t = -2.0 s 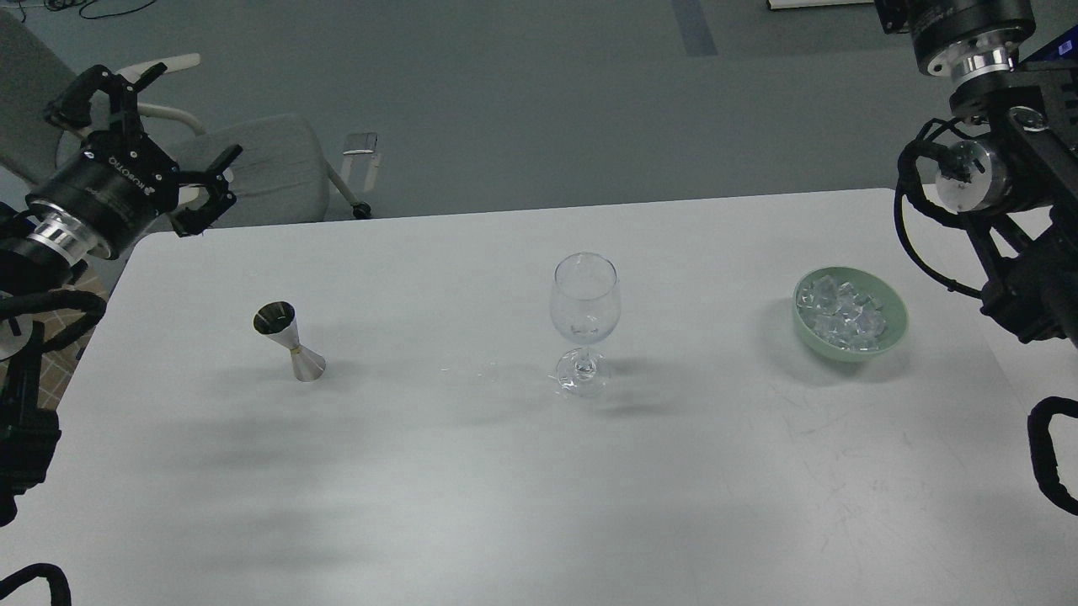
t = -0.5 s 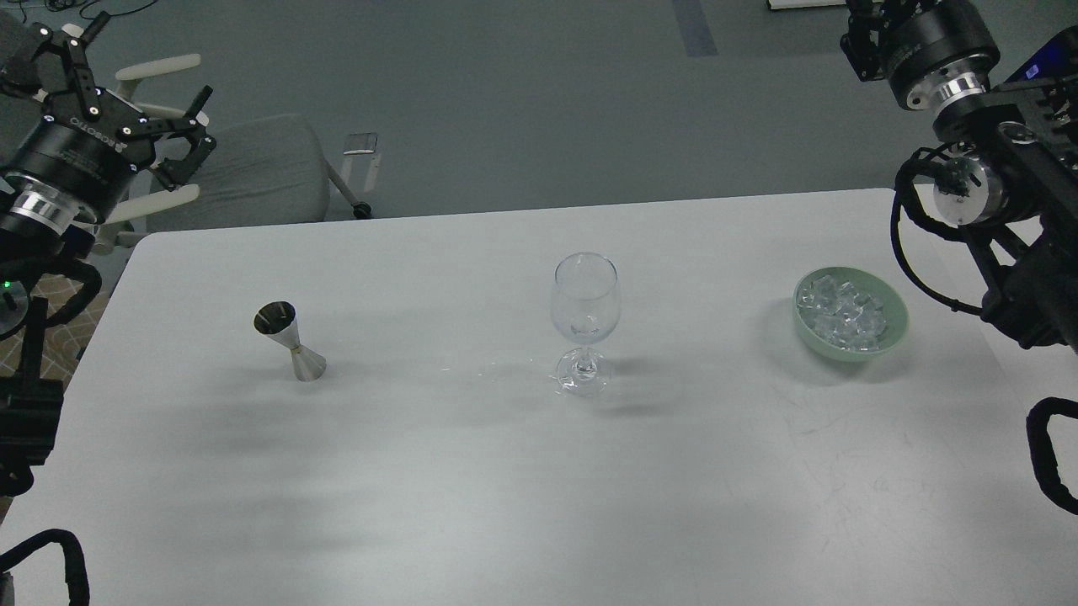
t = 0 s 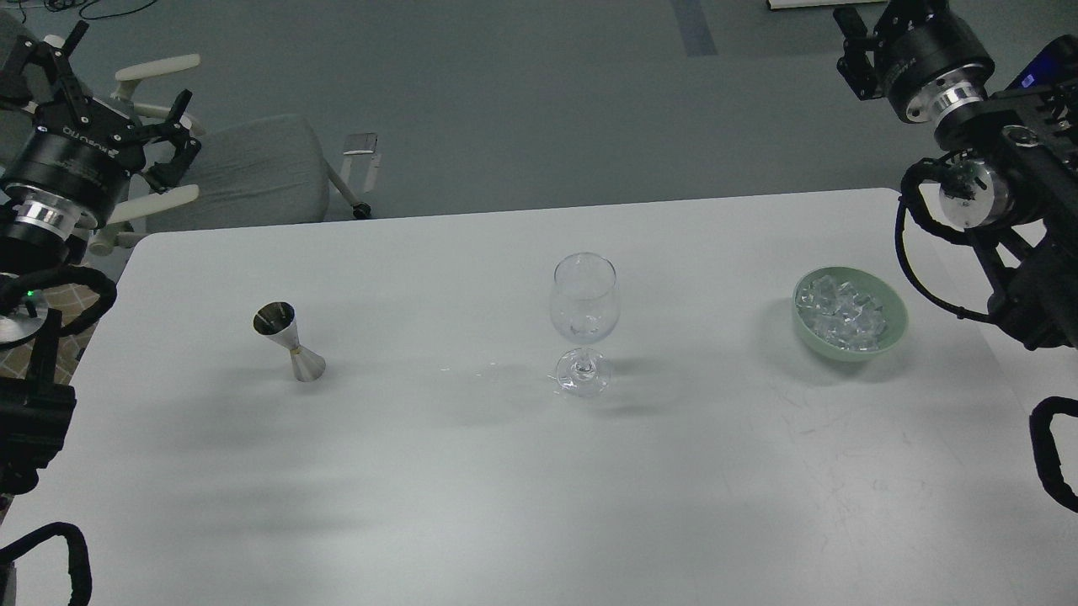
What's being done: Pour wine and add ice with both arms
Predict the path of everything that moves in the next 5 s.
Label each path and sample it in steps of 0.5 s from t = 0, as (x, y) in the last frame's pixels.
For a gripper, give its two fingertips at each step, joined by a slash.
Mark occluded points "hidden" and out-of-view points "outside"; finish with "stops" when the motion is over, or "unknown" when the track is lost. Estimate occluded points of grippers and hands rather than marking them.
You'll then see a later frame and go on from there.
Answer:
robot's left gripper: (83, 28)/(179, 89) (72, 1)/(172, 65) (62, 7)/(162, 68) (92, 9)/(188, 71) (116, 8)/(211, 72) (99, 12)/(195, 76) (104, 12)/(199, 75) (119, 26)/(210, 92) (117, 192)/(203, 248) (174, 320)/(252, 359) (234, 357)/(303, 382)
robot's right gripper: outside/(841, 10) outside/(844, 29) outside/(858, 28) outside/(851, 25) outside/(845, 34) outside/(844, 35) outside/(847, 36) outside/(846, 34) outside/(844, 41) outside/(832, 52) outside/(829, 62)

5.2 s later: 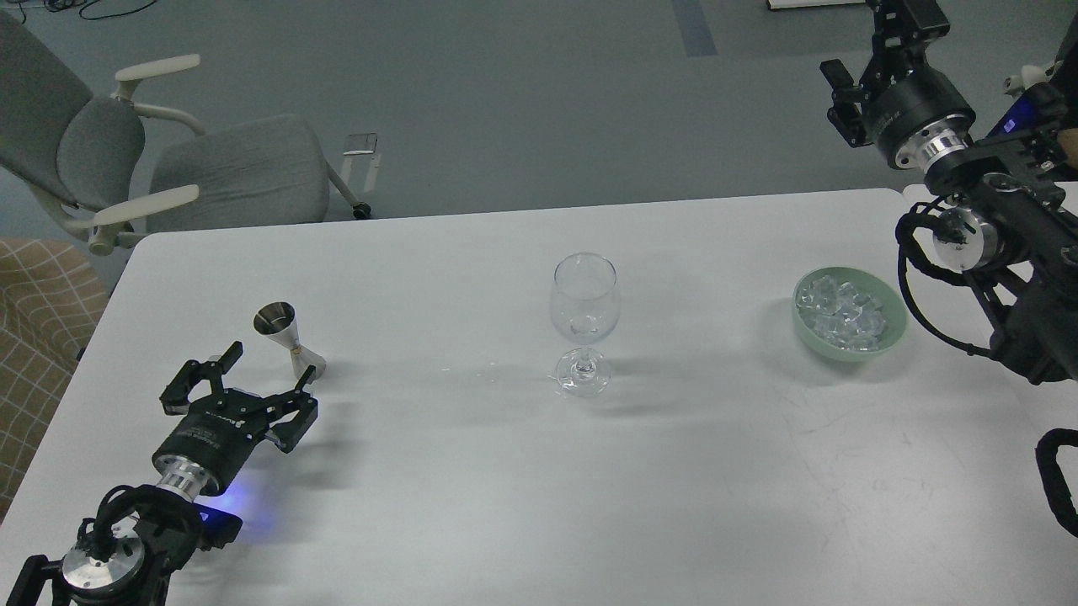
steel jigger: (290, 340) (290, 340) (288, 339) (287, 330) (278, 284) (284, 233) (346, 212) (431, 225) (479, 233) (491, 236) (502, 236)
robot's left gripper: (239, 347)/(307, 369) (258, 321)/(322, 342) (282, 317)/(312, 325) (279, 311)/(300, 316) (297, 300)/(297, 300) (284, 217)/(284, 217) (357, 195)/(357, 195) (448, 213)/(448, 213) (494, 223)/(494, 223) (510, 229)/(510, 229) (526, 234)/(526, 234)
robot's right gripper: outside/(827, 64) outside/(826, 65) outside/(829, 65) outside/(828, 66) outside/(831, 64) outside/(831, 66) outside/(827, 69) (861, 1)/(828, 74) (860, 6)/(827, 78) stops

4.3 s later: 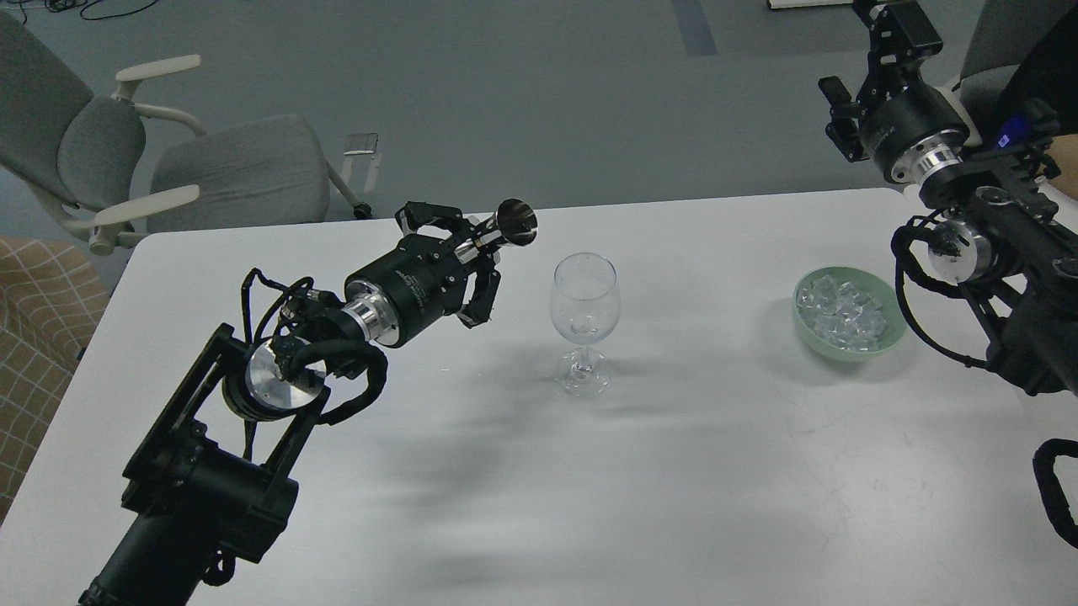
steel jigger: (487, 236) (499, 236) (510, 236) (513, 229) (512, 225) (507, 219) (500, 202) (499, 189) (488, 207) (446, 210) (325, 244)
robot's left gripper: (497, 224)/(497, 224) (526, 234)/(526, 234) (521, 228)/(521, 228) (527, 211)/(527, 211) (519, 212)/(519, 212) (510, 202)/(510, 202) (499, 182)/(499, 182) (502, 159)/(502, 159) (500, 185)/(500, 185) (464, 185)/(464, 185) (324, 234)/(324, 234)
robot's right gripper: (858, 8)/(825, 81) (859, 12)/(826, 84) (859, 13)/(826, 85) (858, 13)/(826, 85) (859, 14)/(827, 85) (859, 15)/(827, 86) (859, 18)/(827, 89) (858, 22)/(826, 92) (858, 28)/(827, 98) stops

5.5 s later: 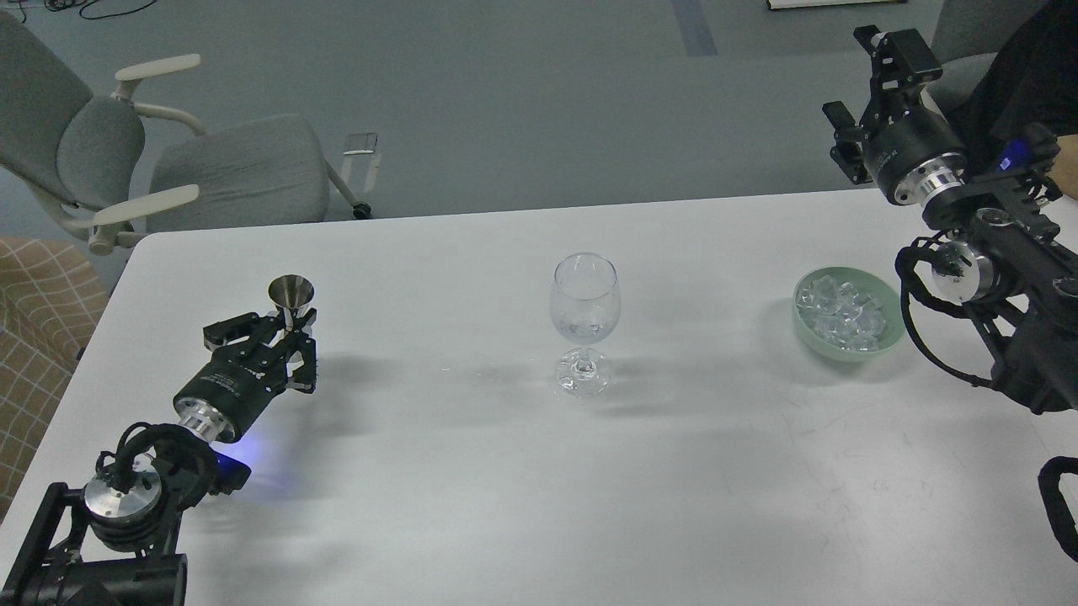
steel jigger: (296, 316) (300, 335) (286, 338) stops
robot's left gripper: (299, 305)/(307, 308) (291, 320)/(317, 331) (272, 318)/(326, 342) (252, 328)/(315, 356) (145, 376)/(211, 413) (90, 220)/(156, 276) (96, 54)/(173, 120) outside/(174, 39) outside/(180, 8) stops
robot's right gripper: (860, 36)/(830, 106) (856, 42)/(826, 111) (856, 42)/(826, 111) (860, 41)/(830, 110) (895, 32)/(864, 102) (907, 131)/(933, 170) (879, 238)/(937, 233) (841, 305)/(897, 288) (824, 307)/(876, 295) (826, 306)/(865, 297) (823, 314)/(858, 306)

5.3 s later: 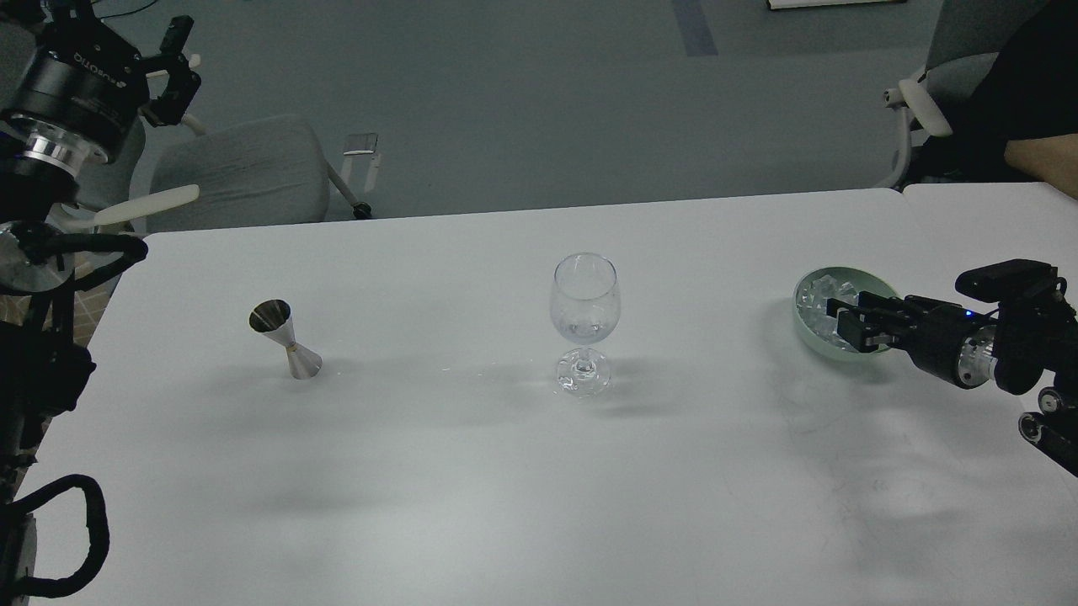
clear ice cube: (834, 303) (834, 303) (834, 303) (834, 303) (834, 303) (834, 303) (833, 303) (832, 302) (830, 301) (854, 274) (839, 213)
robot's right gripper: (828, 313)/(857, 306) (839, 313)/(852, 310) (853, 311)/(865, 308) (858, 309)/(875, 305) (851, 307)/(871, 303) (836, 310)/(861, 306) (830, 313)/(859, 308) (828, 315)/(850, 312) (830, 307)/(833, 307) (848, 285)/(849, 285) (851, 216)/(853, 215)

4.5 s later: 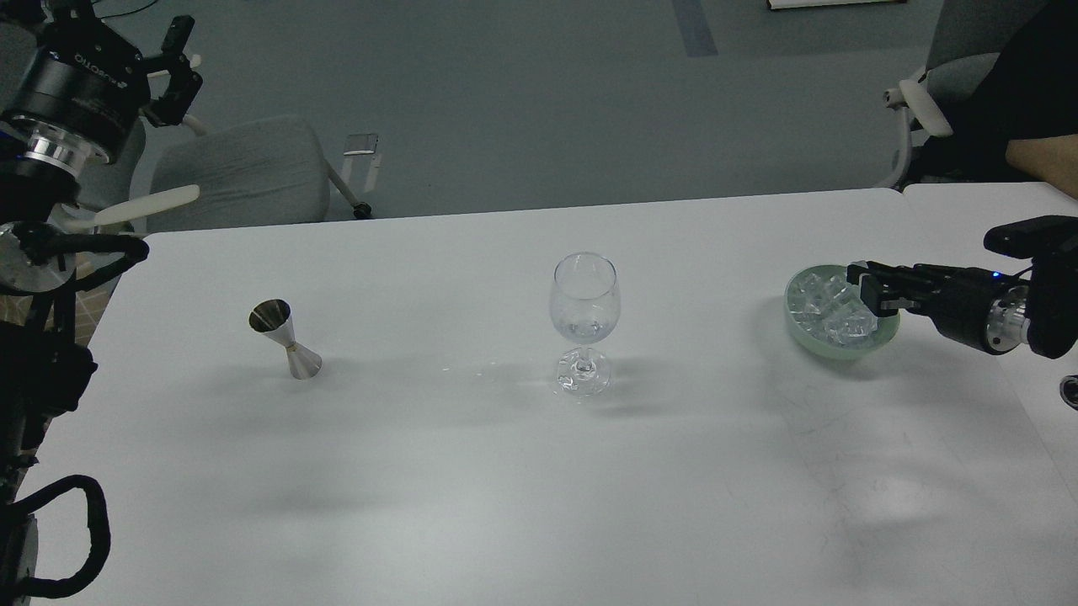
clear ice cube: (857, 271) (837, 207) (698, 179) (627, 221) (587, 245) (573, 253) (583, 264) (583, 264) (579, 314) stops
robot's left gripper: outside/(180, 12) outside/(189, 13) outside/(190, 15) outside/(199, 21) outside/(203, 18) outside/(202, 20) outside/(201, 19) outside/(199, 19) outside/(199, 20) outside/(187, 19) outside/(233, 48)
robot's right gripper: (855, 279)/(856, 279) (841, 212)/(842, 211) (710, 181)/(712, 180) (619, 228)/(622, 226) (593, 252)/(597, 248) (569, 264)/(575, 257) (580, 272)/(587, 265) (576, 283)/(597, 259) (572, 283)/(599, 254) (572, 194)/(623, 163) outside

